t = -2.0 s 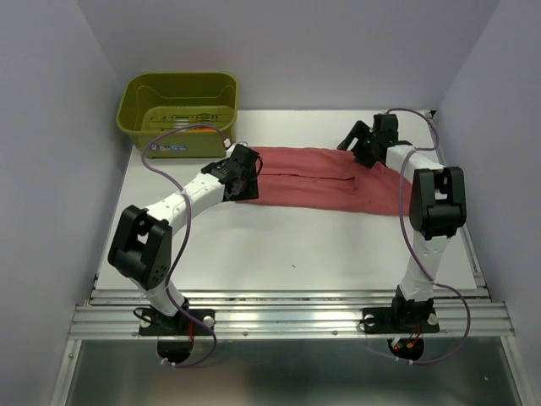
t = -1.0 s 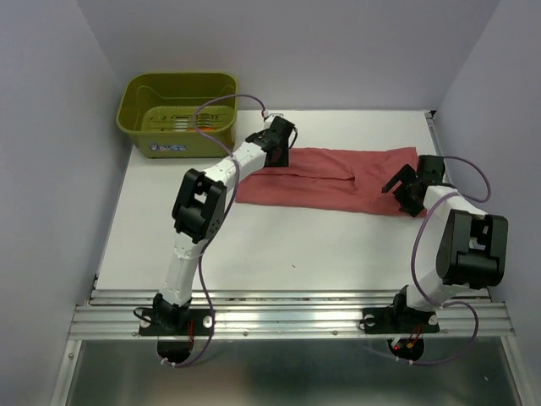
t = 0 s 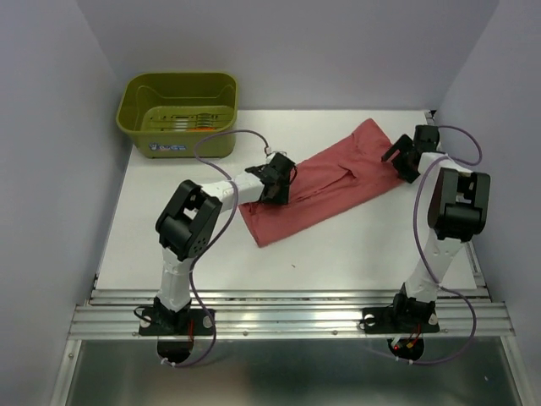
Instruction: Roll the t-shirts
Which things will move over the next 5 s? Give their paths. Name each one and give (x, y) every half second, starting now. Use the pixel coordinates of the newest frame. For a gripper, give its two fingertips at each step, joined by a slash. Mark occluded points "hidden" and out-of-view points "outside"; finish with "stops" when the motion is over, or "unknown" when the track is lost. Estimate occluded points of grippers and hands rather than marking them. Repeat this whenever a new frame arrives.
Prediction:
robot's left gripper: (267, 202)/(283, 204) (282, 200)/(299, 203) (297, 192)/(313, 195) (290, 213)/(304, 215) (299, 219)/(314, 221) (295, 191)/(310, 192) (294, 191)/(309, 191) (292, 192)/(307, 193) (279, 206)/(292, 206) (277, 220)/(290, 220) (279, 221)/(292, 221)
robot's right gripper: (384, 160)/(399, 175) (378, 142)/(393, 157) (359, 178)/(375, 193) (363, 163)/(379, 176) (367, 158)/(385, 171) (351, 155)/(368, 168) (344, 148)/(360, 160) (347, 144)/(365, 155) (346, 204)/(361, 213) (326, 242)/(335, 246) (319, 247)/(325, 250)

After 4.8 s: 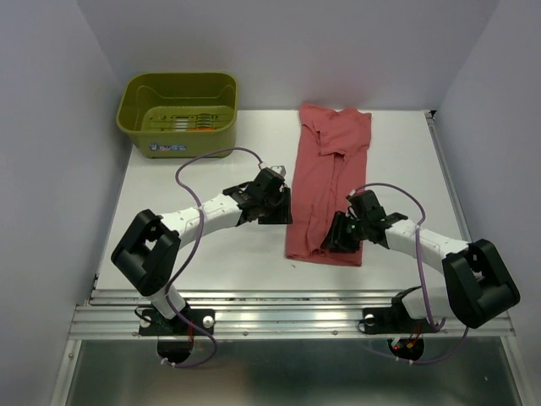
robot's left gripper: (279, 221)/(292, 221) (280, 222)/(293, 222) (281, 223)/(294, 223) (282, 223)/(295, 224) (283, 222)/(297, 223) (284, 223)/(297, 224) (283, 222)/(296, 223) (283, 222)/(296, 222) (285, 225)/(299, 226) (282, 246)/(297, 248) (285, 251)/(298, 251)
robot's right gripper: (320, 247)/(327, 250) (319, 251)/(322, 252) (318, 253)/(321, 254) (323, 247)/(323, 247) (319, 250)/(326, 252) (315, 253)/(318, 254) (316, 249)/(319, 250) (309, 250)/(313, 252) (321, 253)/(321, 253) (329, 254)/(332, 255) (323, 256)/(327, 257)

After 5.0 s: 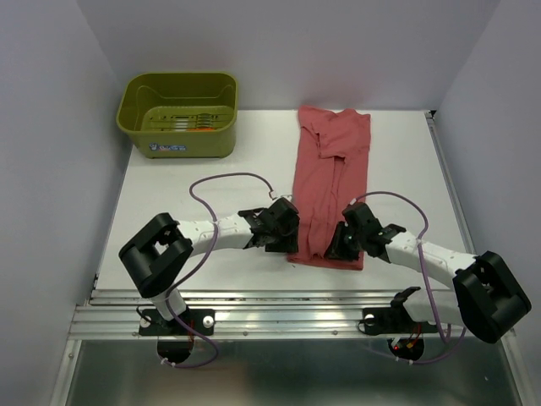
robot's left gripper: (284, 250)/(298, 251) (293, 255)/(293, 255) (292, 255)/(292, 255) (292, 255)/(292, 255) (292, 255)/(292, 255) (291, 254)/(291, 254) (289, 255)/(289, 255) (283, 259)/(283, 259) stops
robot's right gripper: (323, 256)/(327, 257) (322, 254)/(325, 255) (319, 254)/(324, 256) (322, 254)/(323, 254) (326, 253)/(326, 253) (330, 253)/(330, 253) (336, 262)/(337, 263) (341, 255)/(357, 264) (347, 265)/(357, 271) (355, 268)/(355, 268) (358, 266)/(358, 266)

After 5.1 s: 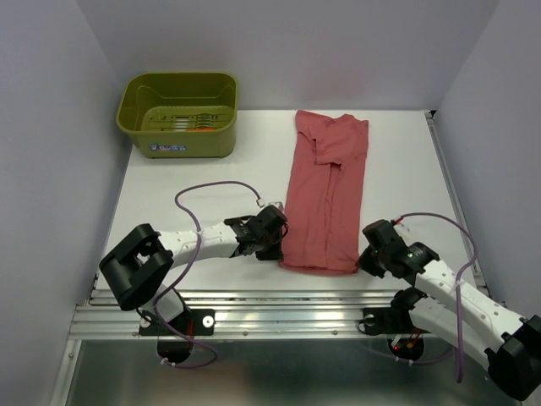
red t-shirt: (325, 193) (328, 184) (327, 181) (327, 181) (326, 185) (325, 187) (325, 188) (325, 184) (325, 182) stops
robot's left gripper: (282, 258)/(282, 258) (289, 233)/(289, 233) (286, 225)/(286, 225) (281, 221)/(290, 220) (273, 215)/(279, 214) (272, 230)/(284, 228) (281, 232)/(291, 230) (283, 231)/(290, 231) stops
robot's right gripper: (358, 263)/(358, 263) (361, 248)/(361, 248) (361, 241)/(361, 241) (353, 230)/(363, 235) (356, 238)/(356, 238) (347, 252)/(357, 258) (346, 267)/(353, 271) (348, 257)/(348, 257) (349, 245)/(349, 245) (351, 238)/(351, 238) (351, 235)/(351, 235)

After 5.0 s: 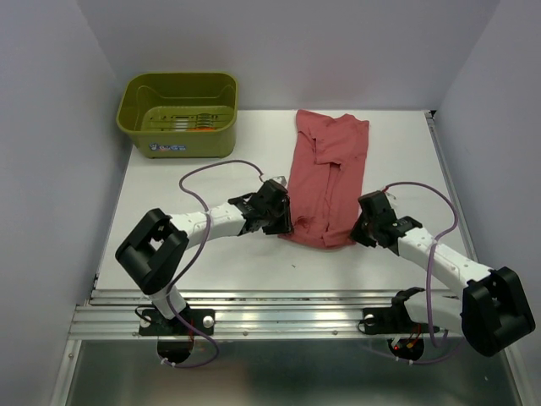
robot's left gripper: (286, 231)/(293, 231) (291, 223)/(291, 223) (295, 218)/(295, 218) (293, 217)/(293, 217) (293, 216)/(293, 216) (293, 216)/(293, 216) (285, 218)/(300, 212) (282, 213)/(296, 210) (287, 220)/(298, 219) (296, 215)/(296, 215) (295, 211)/(295, 211)
robot's right gripper: (351, 235)/(351, 235) (353, 233)/(353, 233) (347, 223)/(354, 227) (339, 217)/(359, 230) (331, 232)/(348, 247) (325, 227)/(341, 241) (325, 205)/(340, 221) (326, 189)/(342, 203) (343, 211)/(355, 217) (352, 218)/(352, 218) (358, 216)/(358, 216)

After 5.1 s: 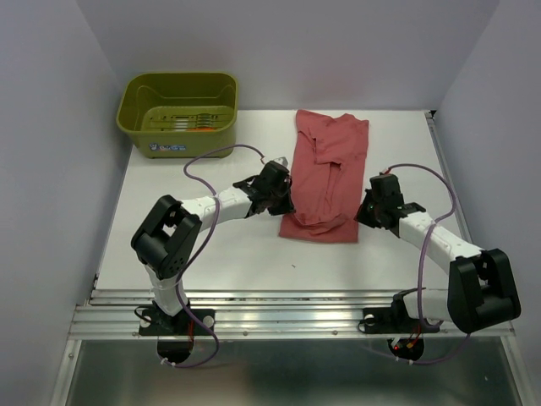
robot's left gripper: (295, 210)/(295, 210) (282, 205)/(282, 205) (274, 204)/(274, 204) (279, 211)/(279, 211) (296, 219)/(296, 219) (294, 220)/(294, 220) (292, 221)/(292, 221) (294, 220)/(294, 220) (292, 219)/(292, 219) (289, 210)/(289, 210) (277, 226)/(293, 224)
robot's right gripper: (356, 218)/(356, 218) (319, 231)/(319, 231) (300, 227)/(300, 227) (304, 212)/(304, 212) (340, 198)/(346, 200) (343, 219)/(352, 222) (354, 216)/(354, 216) (359, 228)/(359, 228) (360, 216)/(367, 219) (353, 226)/(354, 227) (356, 217)/(358, 218)

